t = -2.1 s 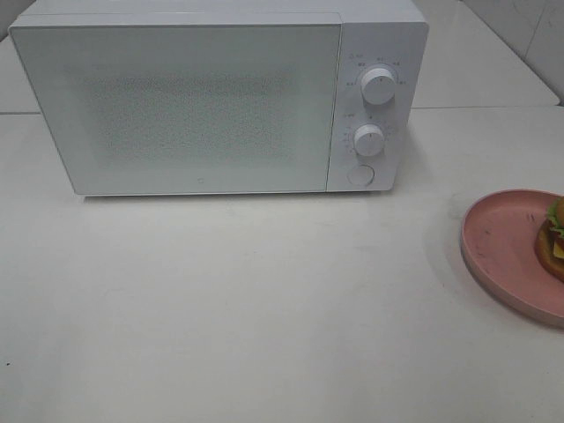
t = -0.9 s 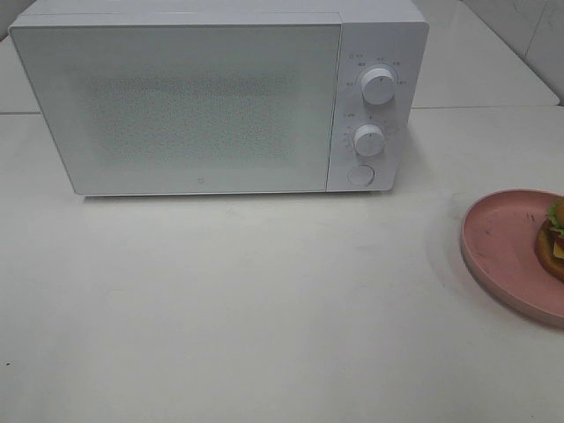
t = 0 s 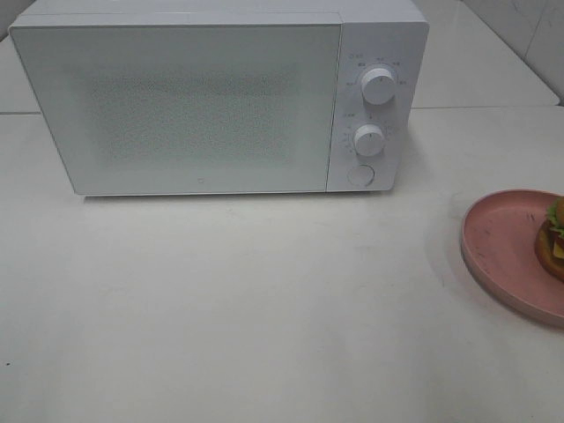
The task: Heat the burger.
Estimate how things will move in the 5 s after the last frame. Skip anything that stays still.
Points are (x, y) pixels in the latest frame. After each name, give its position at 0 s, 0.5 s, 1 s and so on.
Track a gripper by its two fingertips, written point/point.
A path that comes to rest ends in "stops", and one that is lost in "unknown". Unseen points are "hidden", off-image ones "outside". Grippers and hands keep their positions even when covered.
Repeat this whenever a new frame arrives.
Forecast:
black robot gripper: outside outside (520, 104)/(527, 100) outside (497, 113)/(506, 111) (425, 163)/(432, 162) (396, 176)/(403, 176) (382, 185)/(389, 185) (373, 187)/(380, 187) (370, 189)/(375, 190) (378, 192)/(378, 197)

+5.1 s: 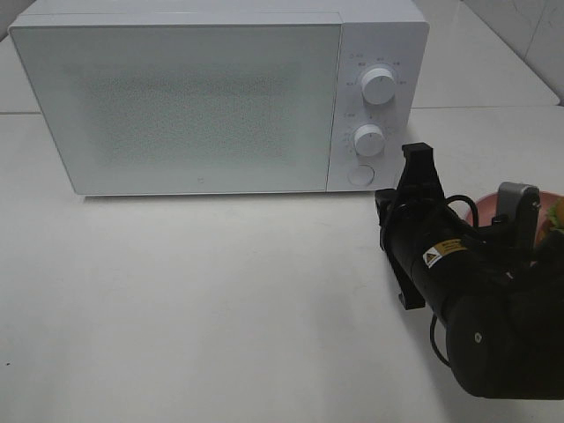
white microwave door: (185, 109) (185, 109) (185, 109) (185, 109) (185, 109) (185, 109) (185, 109) (185, 109) (156, 149) (128, 185) (115, 194)
black robot gripper: (379, 192)/(379, 197) (371, 209)/(371, 215) (364, 199)/(364, 205) (361, 184)/(361, 189) (360, 178)/(360, 184) (360, 175)/(360, 180) (360, 173)/(360, 179) (356, 171)/(356, 176) stops

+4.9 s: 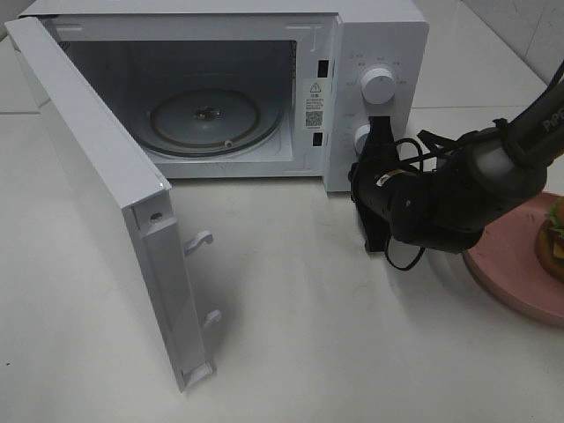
black robot gripper: (356, 168)/(356, 174) (358, 174)/(358, 180) (359, 198)/(360, 203) (353, 242)/(359, 245) (373, 257)/(387, 255) (409, 262)/(460, 241) (442, 257)/(518, 230) (451, 250)/(530, 229) (445, 256)/(522, 238) (445, 273)/(514, 255) (446, 278)/(509, 260)

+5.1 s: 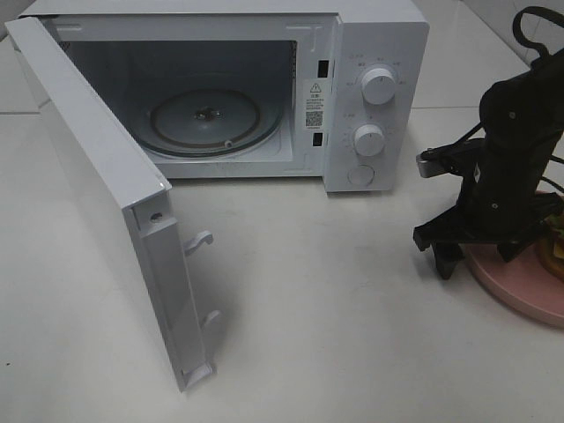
pink plate: (553, 258) (559, 258) (561, 257) (562, 253) (562, 240) (559, 235) (555, 240) (547, 242) (532, 238) (486, 226) (452, 219)
burger: (562, 240) (562, 240) (562, 238) (562, 233) (562, 218) hidden hidden hidden hidden (523, 174) (479, 169)
black robot gripper: (446, 278)/(509, 261) (470, 273)/(486, 265) (475, 275)/(490, 266) (490, 277)/(504, 266) (490, 267)/(502, 255) (493, 268)/(503, 256) (501, 282)/(509, 270) (505, 295)/(511, 282) (502, 304)/(506, 291) (476, 297)/(478, 283) (456, 289)/(457, 274)

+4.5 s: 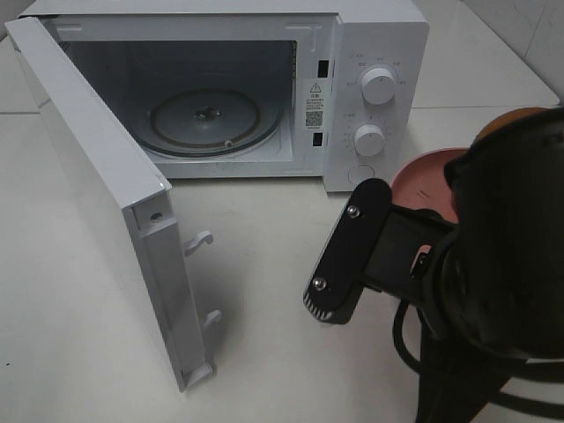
pink plate: (486, 226) (452, 219) (418, 213) (377, 197) (347, 180) (316, 180) (303, 183) (293, 186) (278, 183) (246, 170) (226, 164)
burger: (523, 174) (479, 169) (434, 164) (377, 145) (337, 125) (304, 125) (283, 132) (268, 138) (254, 138) (225, 127) (207, 125)
black robot gripper: (476, 297)/(478, 283) (456, 289)/(457, 274) (436, 280)/(436, 265) (410, 254)/(410, 239) (395, 229)/(396, 214) (379, 217)/(383, 203) (375, 215)/(379, 200) (371, 215)/(377, 200) (352, 209)/(358, 194) (315, 193)/(320, 180) (288, 185)/(292, 173)

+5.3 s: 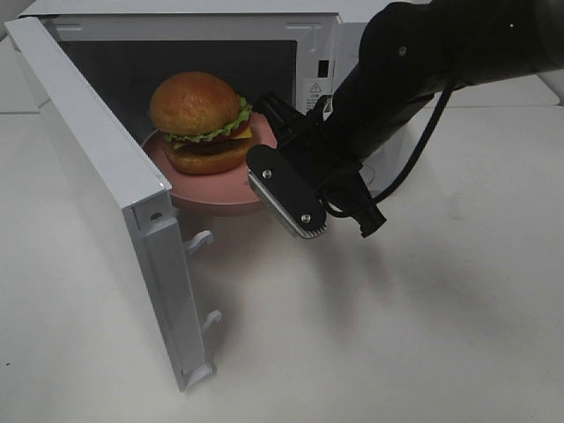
pink plate: (218, 161) (204, 146) (195, 135) (193, 121) (191, 112) (192, 111) (195, 116) stops
burger: (201, 123) (190, 107) (183, 97) (183, 85) (181, 78) (180, 80) stops
black robot gripper: (275, 181)/(279, 168) (253, 164)/(257, 153) (237, 153)/(241, 142) (228, 141)/(232, 130) (222, 134)/(225, 123) (220, 138)/(223, 123) (239, 168)/(236, 104) (263, 182)/(261, 104) (291, 189)/(291, 107) (315, 193)/(317, 110) (340, 212)/(348, 124)

